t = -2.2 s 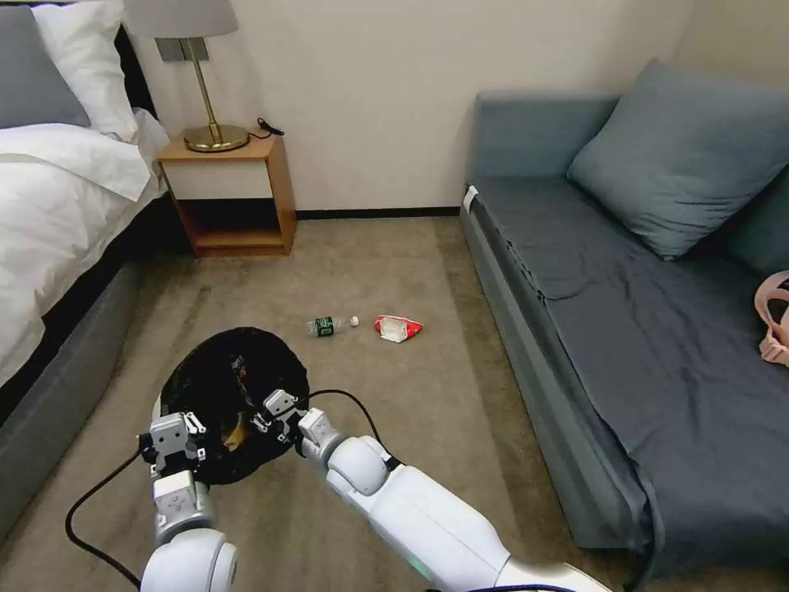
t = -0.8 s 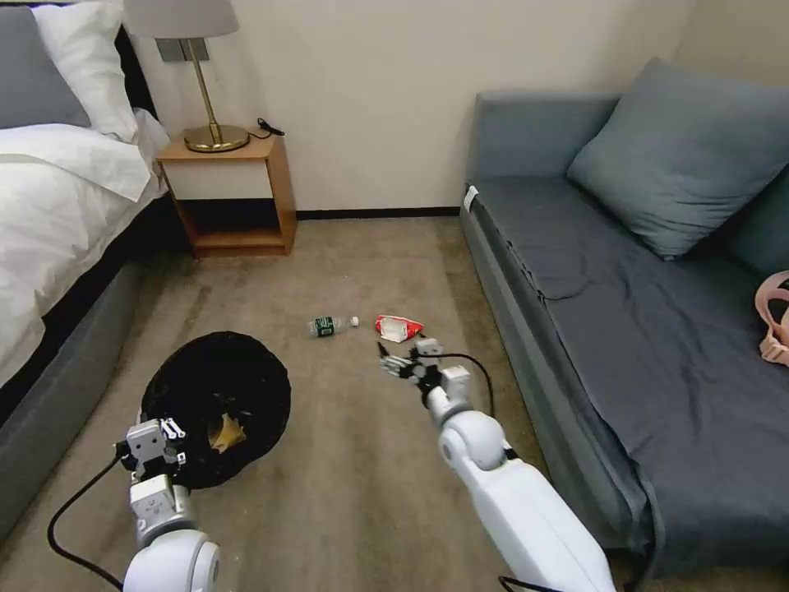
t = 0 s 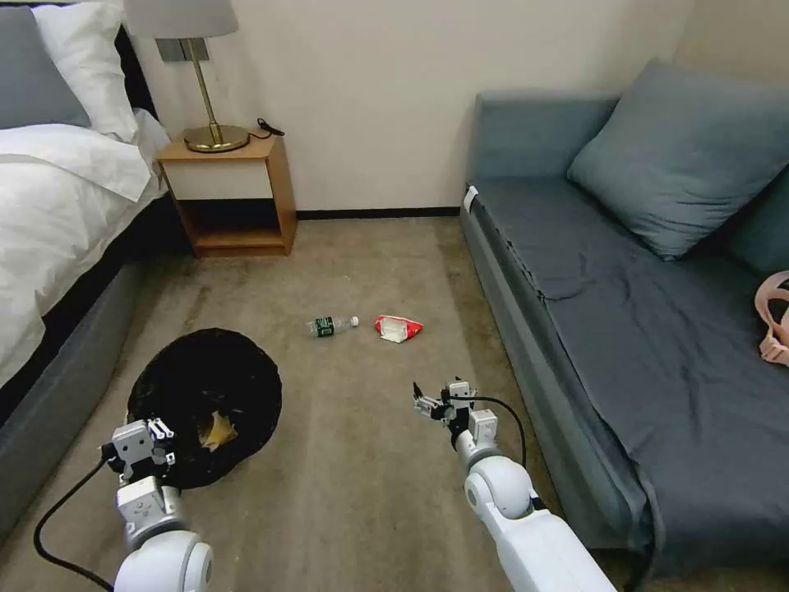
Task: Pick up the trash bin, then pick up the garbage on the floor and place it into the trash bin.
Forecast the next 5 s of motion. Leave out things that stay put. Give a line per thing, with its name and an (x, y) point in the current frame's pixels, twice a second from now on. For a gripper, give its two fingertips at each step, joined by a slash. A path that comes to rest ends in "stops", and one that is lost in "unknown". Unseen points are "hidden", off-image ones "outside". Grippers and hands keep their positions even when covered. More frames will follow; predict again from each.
clear plastic bottle with green label: (332, 326) (332, 326) (332, 326) (332, 328) (329, 340) (327, 354) (325, 372) (322, 396) (317, 422) (312, 449) (308, 477)
red and white wrapper: (398, 328) (398, 328) (398, 328) (398, 331) (398, 343) (399, 357) (400, 374) (401, 398) (402, 425) (403, 451) (405, 478)
robot's left gripper: (138, 406)/(140, 405) (137, 408)/(140, 407) (136, 411)/(138, 410) (133, 414)/(135, 412) (129, 414)/(132, 413) (130, 415)/(133, 414) (128, 418)/(131, 417) (126, 419)/(129, 418) (127, 417)/(129, 416) (133, 418)/(136, 417) (136, 420)/(139, 419)
robot's right gripper: (457, 380)/(415, 386) (455, 383)/(414, 389) (454, 383)/(414, 390) (455, 385)/(414, 392) (455, 388)/(414, 395) (455, 391)/(415, 398) (454, 397)/(413, 405) (454, 402)/(413, 410) (452, 402)/(412, 410) (452, 400)/(412, 409) (447, 398)/(408, 407)

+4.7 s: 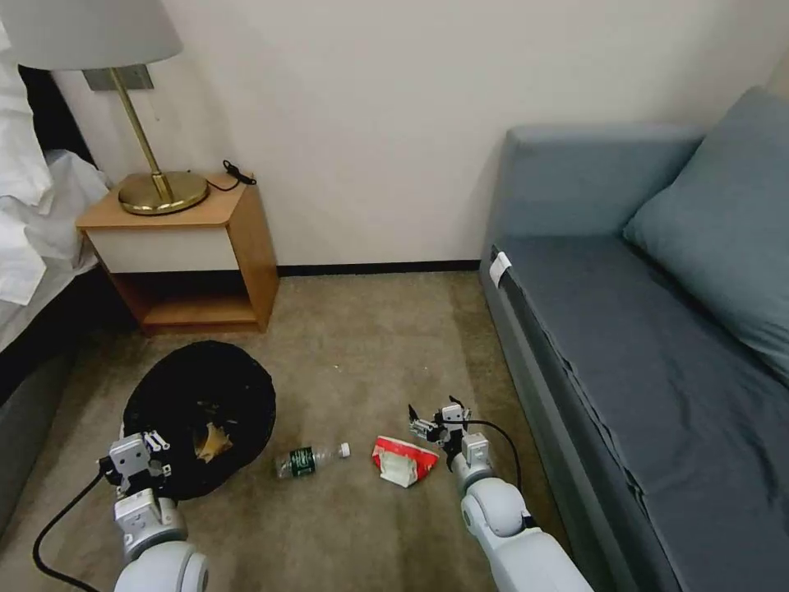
trash bin with black liner: (199, 421) (199, 423) (182, 429) (160, 438) (141, 444) (133, 442) (138, 435) (138, 442) (136, 449) (134, 457) (136, 465)
clear plastic bottle with green label: (311, 460) (307, 489) (306, 495) (306, 495) (306, 495) (306, 495) (306, 495) (306, 495) (303, 497) (299, 501) (310, 478)
red and white wrapper: (404, 461) (405, 489) stops
dark shiny snack wrapper: (216, 416) (217, 418) (200, 423) (178, 430) (159, 435) (152, 432) (160, 424) (160, 430) (158, 438) (155, 446) (156, 453)
yellow-brown scrap: (213, 442) (215, 444) (200, 450) (180, 459) (163, 464) (157, 461) (164, 454) (163, 461) (161, 469) (159, 477) (161, 484)
robot's left gripper: (135, 419)/(137, 418) (137, 421)/(140, 420) (123, 428)/(126, 427) (108, 439)/(110, 438) (72, 449)/(75, 448) (60, 451)/(63, 449) (59, 446)/(62, 445) (62, 452)/(65, 451) (62, 462)/(65, 460) (57, 473)/(60, 471) (58, 475)/(61, 473)
robot's right gripper: (451, 399)/(411, 408) (443, 396)/(403, 406) (418, 385)/(380, 399) (369, 380)/(335, 402) (324, 399)/(296, 432) (305, 450)/(286, 495) (306, 474)/(292, 522) (308, 476)/(296, 524) (303, 487)/(296, 517) (299, 504)/(297, 512) (319, 479)/(317, 486)

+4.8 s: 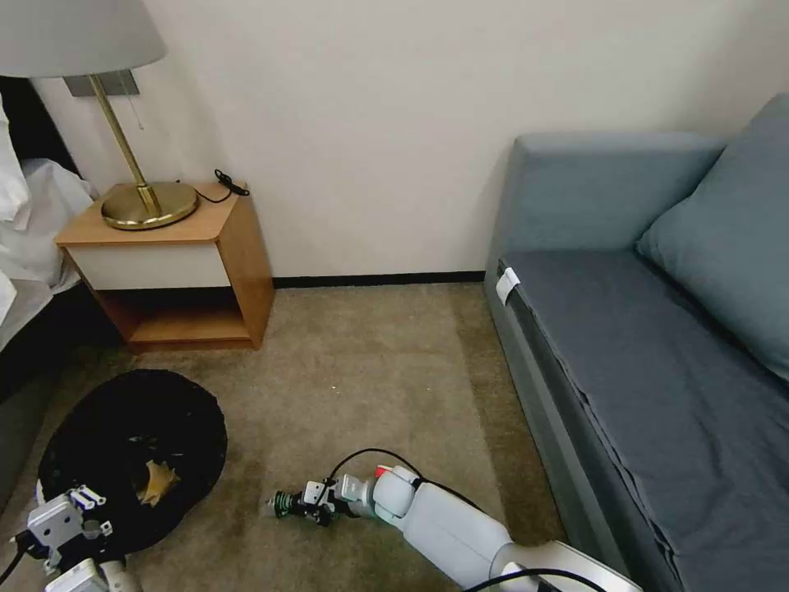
trash bin with black liner: (132, 462) (141, 468) (150, 474) (152, 475) (154, 477) (157, 478) (162, 477) (166, 477) (168, 475) (165, 473) (162, 470)
clear plastic bottle with green label: (297, 503) (330, 439) (364, 375) (298, 391) (233, 406) (195, 422) (199, 439) (202, 456) (204, 465) (202, 462) (200, 459)
dark shiny snack wrapper: (153, 451) (160, 456) (168, 460) (171, 462) (173, 465) (175, 465) (175, 462) (175, 459) (174, 456) (171, 454) (168, 451)
yellow-brown scrap: (158, 482) (165, 487) (173, 492) (175, 495) (178, 498) (181, 500) (183, 500) (185, 500) (185, 500) (183, 497) (182, 494)
robot's left gripper: (54, 476)/(57, 474) (63, 476)/(66, 474) (74, 483)/(77, 481) (90, 485)/(93, 483) (90, 487)/(93, 485) (94, 483)/(97, 481) (101, 488)/(104, 487) (105, 484)/(108, 483) (97, 486)/(100, 484) (93, 480)/(96, 479) (94, 474)/(97, 472)
robot's right gripper: (300, 500)/(298, 509) (344, 437)/(341, 444) (365, 377)/(360, 381) (318, 330)/(313, 334) (211, 371)/(204, 378) (207, 430)/(200, 438) (211, 442)/(195, 463) (230, 425)/(193, 471) (255, 375)/(214, 414) (351, 367)/(314, 397) (383, 406)/(349, 440)

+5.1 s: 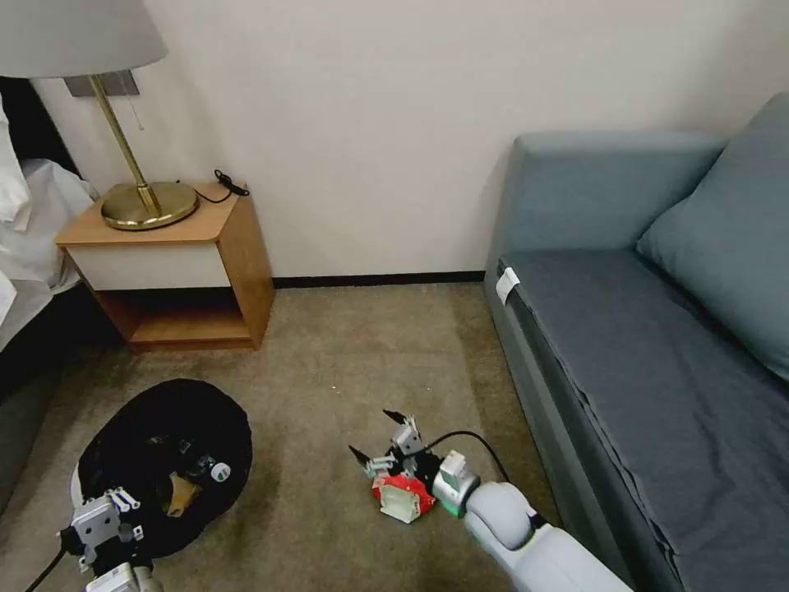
trash bin with black liner: (162, 470) (168, 471) (158, 464) (160, 460) (166, 458) (165, 460) (165, 462) (167, 470) (172, 470) (181, 461) (185, 458)
clear plastic bottle with green label: (200, 459) (205, 462) (197, 456) (199, 451) (203, 450) (202, 453) (202, 455) (204, 462) (209, 461) (217, 454) (218, 450)
red and white wrapper: (406, 495) (406, 495) (406, 495) (406, 495) (406, 495) (407, 492) (412, 491) (405, 443) (357, 371) (282, 355) (219, 397)
dark shiny snack wrapper: (168, 450) (173, 453) (164, 446) (166, 443) (171, 442) (171, 444) (170, 446) (172, 454) (177, 453) (185, 446) (187, 443)
yellow-brown scrap: (181, 493) (186, 496) (178, 488) (180, 485) (186, 482) (185, 485) (185, 487) (187, 495) (192, 495) (200, 485) (203, 482)
robot's left gripper: (94, 474)/(97, 473) (99, 476)/(102, 474) (92, 470)/(95, 468) (90, 465)/(93, 464) (100, 463)/(103, 461) (100, 465)/(103, 463) (98, 468)/(102, 467) (103, 477)/(106, 476) (106, 474)/(109, 473) (115, 467)/(118, 466) (125, 463)/(128, 461)
robot's right gripper: (386, 413)/(353, 449) (403, 464)/(375, 508) (401, 479)/(375, 523) (404, 476)/(378, 516) (413, 478)/(391, 515) (407, 492)/(398, 508) (407, 496)/(407, 496) (403, 460)/(403, 460) (350, 366)/(350, 366) (267, 365)/(267, 365) (200, 409)/(200, 409)

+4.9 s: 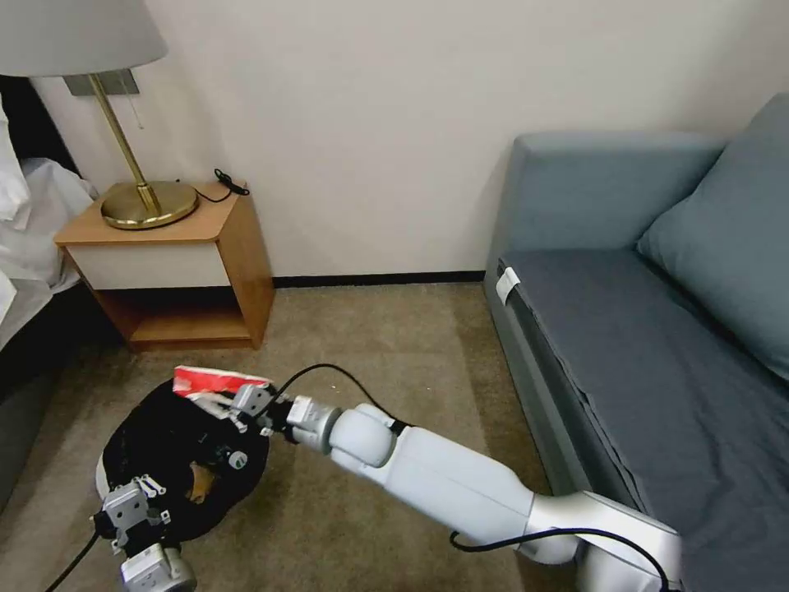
trash bin with black liner: (182, 458) (196, 458) (206, 458) (206, 462) (203, 470) (198, 465) (192, 458) (186, 440) (162, 428) (166, 441) (169, 446)
clear plastic bottle with green label: (218, 450) hidden hidden (239, 459) (235, 464) (231, 458) (226, 450) (222, 428) (205, 407) hidden hidden
red and white wrapper: (219, 390) (216, 425) (220, 447) (227, 459) (226, 466) (221, 462) (214, 454) (203, 441) (180, 442) (183, 460) (186, 463)
dark shiny snack wrapper: (187, 443) hidden hidden (208, 448) (205, 453) (201, 449) (196, 442) (196, 424) (192, 413) (194, 430) (197, 434)
yellow-brown scrap: (201, 481) (212, 484) (219, 485) (221, 489) (219, 496) (216, 491) (212, 484) (219, 460) (205, 433) hidden hidden
robot's left gripper: (120, 463)/(123, 461) (140, 464)/(142, 462) (144, 462)/(147, 461) (145, 468)/(147, 467) (139, 476)/(142, 475) (139, 479)/(142, 478) (128, 469)/(131, 468) (123, 449)/(125, 447) (111, 470)/(112, 468) (116, 492)/(117, 490) (116, 508)/(124, 484)
robot's right gripper: (213, 399)/(213, 400) (195, 441)/(195, 441) (222, 444)/(217, 456) (258, 407)/(239, 443) (313, 323)/(280, 359) (366, 301)/(330, 327) (422, 329)/(386, 344) (440, 349)/(404, 363) (439, 365)/(404, 380) (437, 378)/(402, 394) (435, 380)/(401, 396)

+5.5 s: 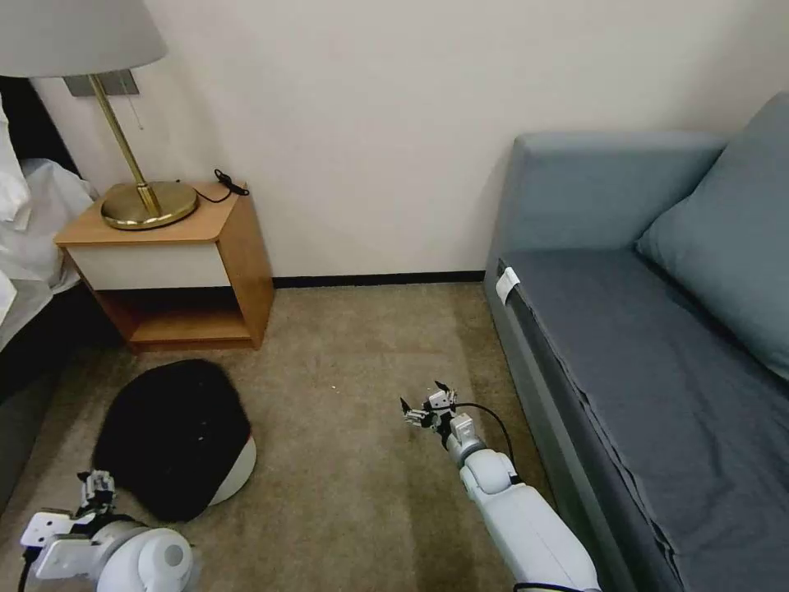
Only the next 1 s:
robot's left gripper: (53, 535)/(84, 475) (14, 494)/(62, 431) (95, 398)/(169, 376)
robot's right gripper: (438, 384)/(403, 400) (443, 378)/(408, 393) (449, 372)/(412, 381)

